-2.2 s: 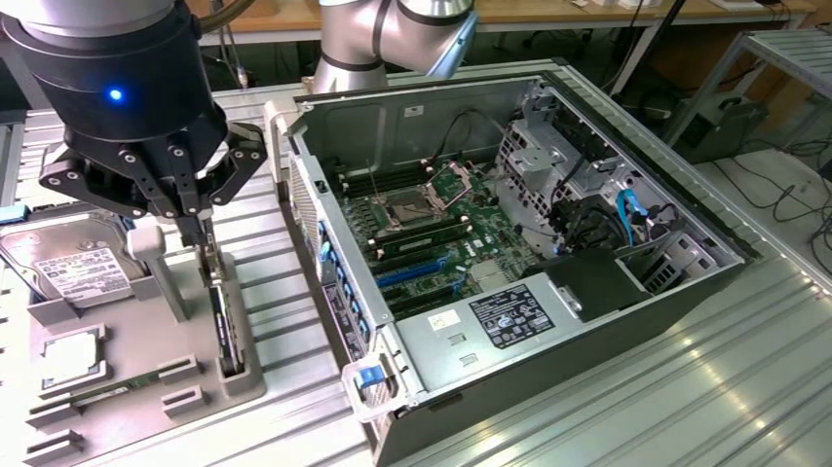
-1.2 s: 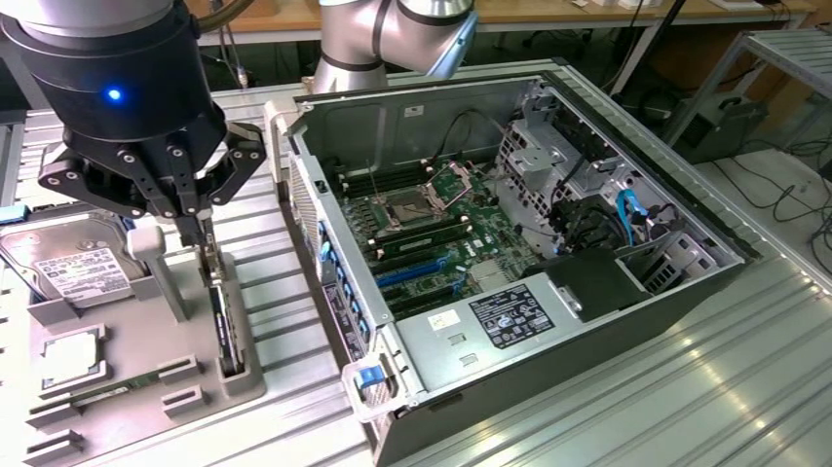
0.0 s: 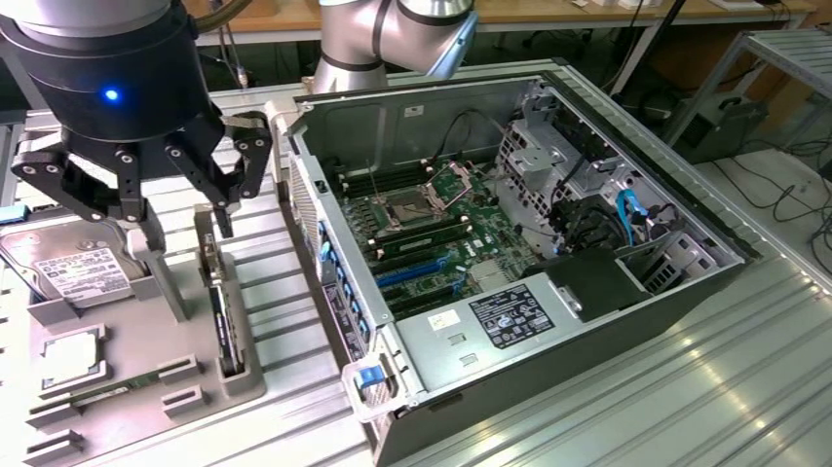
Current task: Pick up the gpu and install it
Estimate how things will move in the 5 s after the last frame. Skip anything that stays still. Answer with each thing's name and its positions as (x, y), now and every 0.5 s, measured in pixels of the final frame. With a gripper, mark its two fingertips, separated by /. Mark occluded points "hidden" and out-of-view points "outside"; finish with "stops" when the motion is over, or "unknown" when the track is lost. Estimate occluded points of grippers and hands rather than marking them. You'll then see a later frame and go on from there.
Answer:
gripper: (219, 231)/(170, 240) (231, 224)/(153, 238) (231, 225)/(155, 241) (230, 226)/(157, 245) (232, 231)/(160, 250) (233, 237)/(163, 256) (235, 242)/(165, 261) (236, 246)/(167, 265) (237, 252)/(170, 271) (237, 259)/(170, 277) (238, 265)/(172, 283)

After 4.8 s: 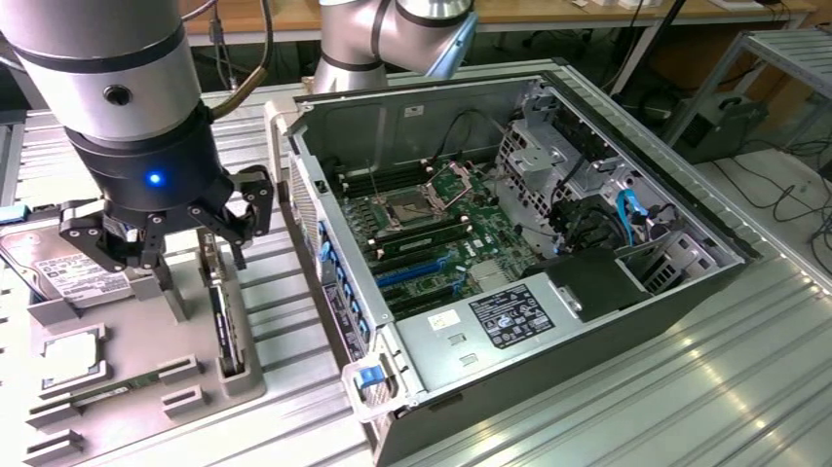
gripper: (237, 262)/(171, 281) (240, 269)/(173, 287) (244, 272)/(173, 292) (245, 279)/(176, 299) (247, 284)/(179, 304) (247, 289)/(181, 308) (250, 301)/(186, 319) (242, 312)/(201, 323) (232, 316)/(215, 320) (227, 301)/(209, 306) (220, 287)/(201, 292)

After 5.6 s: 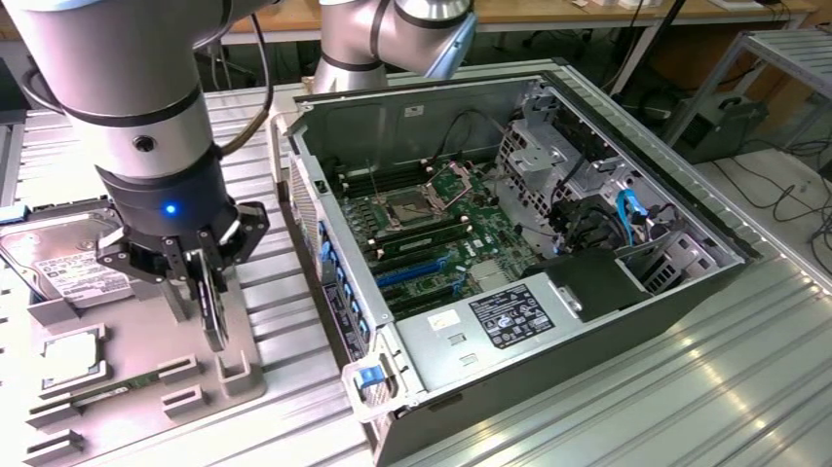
graphics card: (208, 293) (209, 292) (210, 290) (212, 287) (209, 279) (205, 272) (202, 263) (200, 250) (196, 237) (193, 228) (188, 218)
gripper: (220, 286)/(200, 291) (220, 285)/(200, 290) (223, 282)/(204, 288) (224, 279)/(205, 285) (223, 276)/(204, 282) (220, 265)/(199, 270) (216, 255)/(195, 261) (213, 246)/(192, 252) (209, 233)/(187, 239) (206, 224)/(183, 230) (203, 214)/(179, 219)

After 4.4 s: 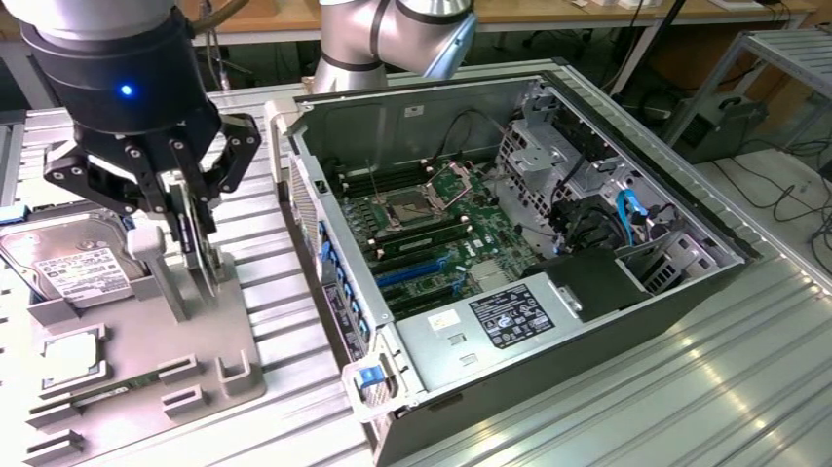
graphics card: (194, 230) (189, 220) (186, 212) (185, 206) (185, 200) (185, 194) (189, 189) (200, 185) (213, 182) (226, 179) (239, 177)
gripper: (207, 226)/(184, 232) (204, 216)/(180, 222) (200, 205)/(175, 211) (196, 192)/(170, 197) (193, 185)/(167, 191) (195, 185)/(169, 190) (204, 183)/(179, 188) (215, 181)/(190, 186) (226, 179)/(201, 184) (237, 177)/(213, 182) (249, 175)/(225, 180)

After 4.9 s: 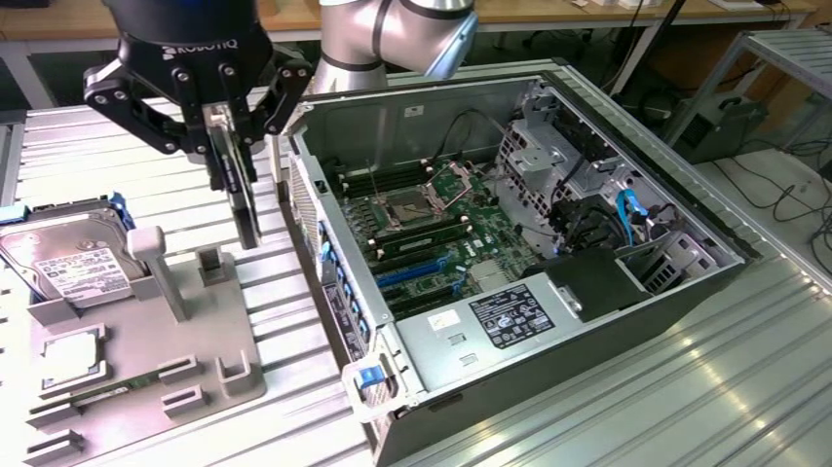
graphics card: (237, 178) (249, 176) (259, 175) (267, 174) (274, 172) (282, 171) (291, 170) (299, 169) (308, 168) (318, 167) (329, 165)
gripper: (247, 175)/(223, 180) (258, 173)/(235, 178) (266, 172)/(243, 177) (273, 171)/(250, 175) (281, 169)/(258, 174) (287, 168)/(265, 173) (295, 167)/(273, 172) (303, 166)/(281, 170) (311, 164)/(290, 169) (320, 163)/(299, 167) (329, 161)/(309, 165)

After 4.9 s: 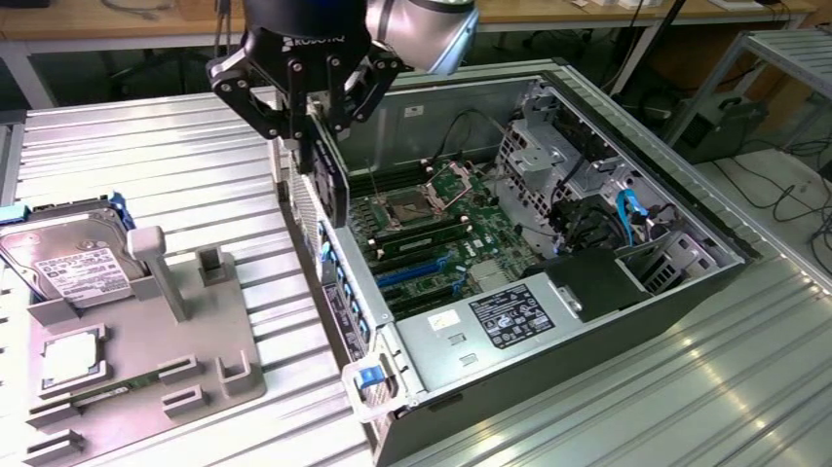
graphics card: (328, 165) (337, 164) (345, 163) (353, 162) (360, 161) (366, 160) (371, 159) (377, 158) (383, 157) (388, 156) (393, 156)
gripper: (328, 161)/(307, 166) (337, 160)/(316, 164) (344, 158)/(324, 163) (351, 157)/(331, 162) (357, 156)/(337, 161) (362, 155)/(342, 160) (366, 155)/(347, 159) (371, 154)/(352, 158) (376, 153)/(357, 157) (381, 152)/(362, 156) (386, 151)/(367, 155)

